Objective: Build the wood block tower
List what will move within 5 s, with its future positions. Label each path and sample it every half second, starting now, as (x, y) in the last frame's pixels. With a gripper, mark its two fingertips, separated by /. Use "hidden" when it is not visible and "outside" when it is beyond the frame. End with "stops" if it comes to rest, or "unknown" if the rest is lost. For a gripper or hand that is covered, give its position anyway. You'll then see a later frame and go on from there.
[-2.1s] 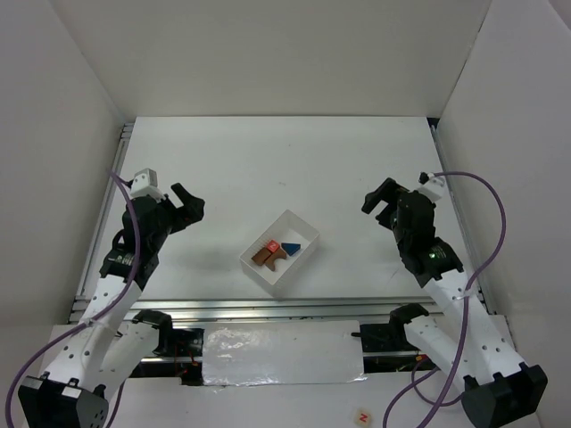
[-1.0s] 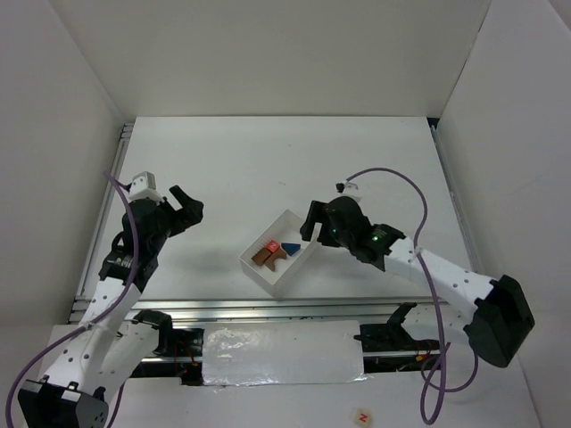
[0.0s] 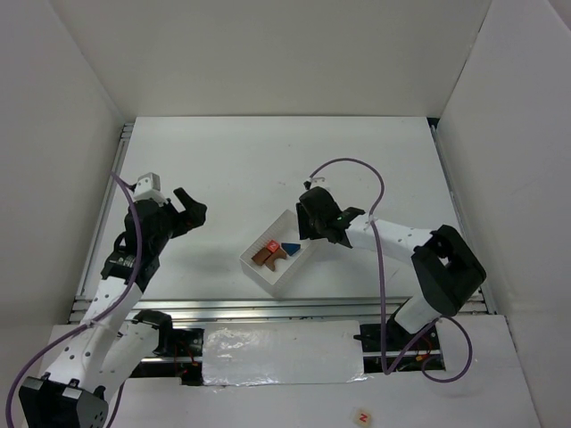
white plastic bin: (280, 252) (280, 228) (314, 191) (339, 173) (344, 173) (347, 177) (351, 178) (354, 176) (360, 130) (403, 114) (412, 158)
brown arch block: (276, 259) (280, 234) hidden hidden hidden hidden (313, 257) (310, 265) stops
brown trapezoid block: (261, 256) (259, 231) hidden hidden hidden hidden (340, 205) hidden (329, 212) stops
red cube block: (272, 246) (294, 215) hidden hidden hidden hidden hidden (331, 239) stops
blue triangle block: (291, 249) (298, 230) hidden hidden hidden hidden (303, 237) stops
robot's right gripper: (301, 231)/(316, 229) (316, 220)/(316, 220) (352, 179)/(352, 179) (361, 147)/(361, 147) (353, 148)/(353, 148) (344, 158)/(344, 158) (345, 160)/(345, 160) (352, 155)/(352, 155) (394, 119)/(394, 119) (431, 139)/(431, 139) (425, 197)/(425, 197)

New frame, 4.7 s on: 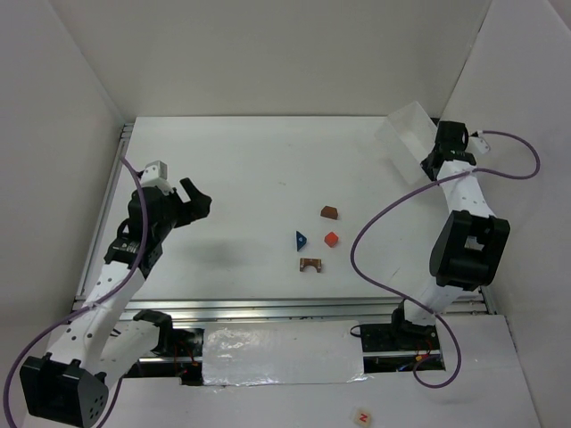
white plastic bin: (412, 144) (413, 172) (413, 187) stops
brown arch block: (310, 265) (310, 265) (310, 265) (310, 265) (310, 265) (310, 265) (310, 265) (309, 266) (295, 245) (283, 228) (281, 228)
robot's left gripper: (183, 205)/(209, 197) (183, 205)/(209, 197) (183, 207)/(209, 198) (207, 209)/(230, 207) (228, 223)/(250, 225) (233, 226)/(255, 231) (233, 223)/(255, 229) (235, 221)/(257, 228) (249, 225)/(266, 234) (267, 223)/(278, 234) (272, 226)/(277, 231)
robot's right gripper: (431, 173)/(431, 173) (426, 206)/(427, 208) (421, 200)/(431, 216) (371, 179)/(401, 185) (310, 223)/(334, 208) (299, 261)/(317, 243) (304, 276)/(323, 258) (312, 270)/(319, 263) (304, 249)/(310, 242) (281, 229)/(286, 220) (283, 227)/(288, 218)

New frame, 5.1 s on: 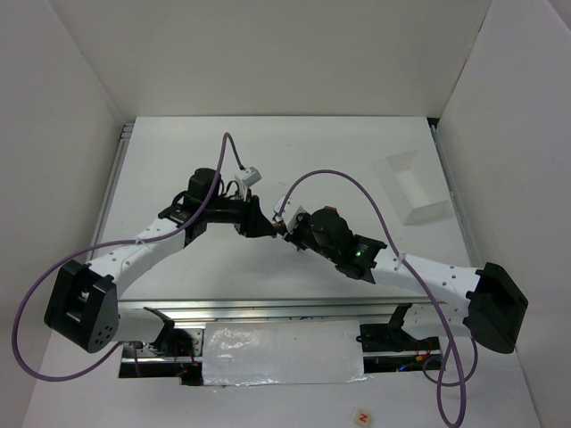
brown arch block: (281, 228) (282, 203) (278, 186) (285, 190) (284, 194) stops
robot's left gripper: (272, 226)/(277, 231) (273, 199)/(277, 208) (272, 180)/(274, 190) (280, 184)/(280, 193) (278, 187)/(280, 196) (277, 192)/(277, 200) (276, 192)/(276, 202) (274, 189)/(275, 211) (264, 174)/(269, 198) (245, 176)/(266, 182) (209, 188)/(235, 184)
robot's right gripper: (282, 227)/(288, 218) (287, 226)/(306, 204) (327, 201)/(359, 185) (327, 201)/(358, 187) (329, 200)/(360, 187) (329, 198)/(361, 186) (330, 198)/(362, 186) (330, 198)/(361, 186) (328, 198)/(359, 185) (333, 212)/(355, 194) (332, 220)/(350, 201)

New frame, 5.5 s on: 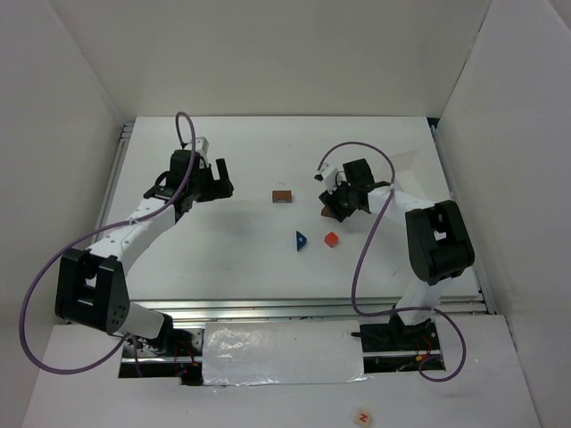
brown trapezoid block: (329, 212) (328, 212) (321, 208) hidden hidden hidden hidden (285, 201) (281, 205) (278, 208) (277, 210)
robot's left gripper: (205, 190)/(232, 187) (207, 189)/(234, 187) (232, 183)/(254, 185) (279, 178)/(290, 191) (285, 194)/(293, 206) (292, 195)/(296, 205) (293, 197)/(296, 203) (283, 197)/(286, 206) (277, 199)/(279, 211) (274, 204)/(275, 216) (274, 207)/(275, 220)
robot's right gripper: (331, 215)/(339, 206) (330, 217)/(336, 210) (325, 214)/(330, 208) (301, 201)/(306, 192) (300, 201)/(306, 192) (299, 201)/(305, 192) (298, 203)/(306, 191) (307, 203)/(327, 173) (297, 208)/(301, 171) (291, 224)/(287, 190) (285, 222)/(282, 193)

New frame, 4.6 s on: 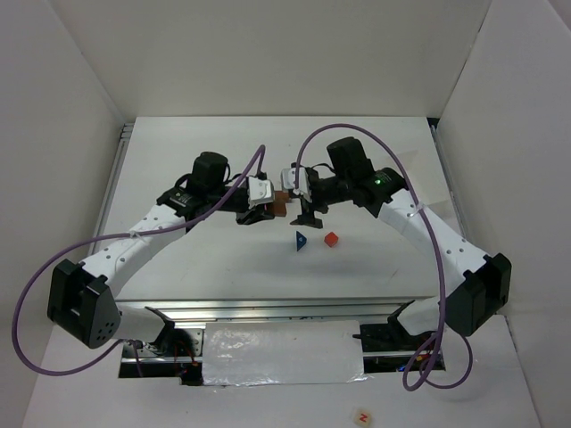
brown trapezoid block: (277, 209) (277, 210) (277, 210) (277, 210) (278, 207) (282, 188) (281, 180) (281, 186) (281, 190) stops
robot's left gripper: (274, 204)/(275, 217) (274, 206)/(275, 219) (275, 206)/(275, 219) (275, 207)/(276, 220) (272, 198)/(275, 230) (243, 201)/(260, 227) (209, 197)/(238, 202) (197, 202)/(225, 201) (195, 203)/(222, 201) (198, 205)/(224, 203) (200, 206)/(226, 206)
robot's right gripper: (290, 223)/(286, 190) (284, 223)/(281, 195) (279, 223)/(276, 201) (278, 219)/(276, 207) (279, 215)/(278, 203) (285, 194)/(285, 183) (282, 185)/(282, 175) (282, 191)/(283, 181) (279, 191)/(279, 182) (280, 195)/(280, 186) (282, 196)/(282, 187)

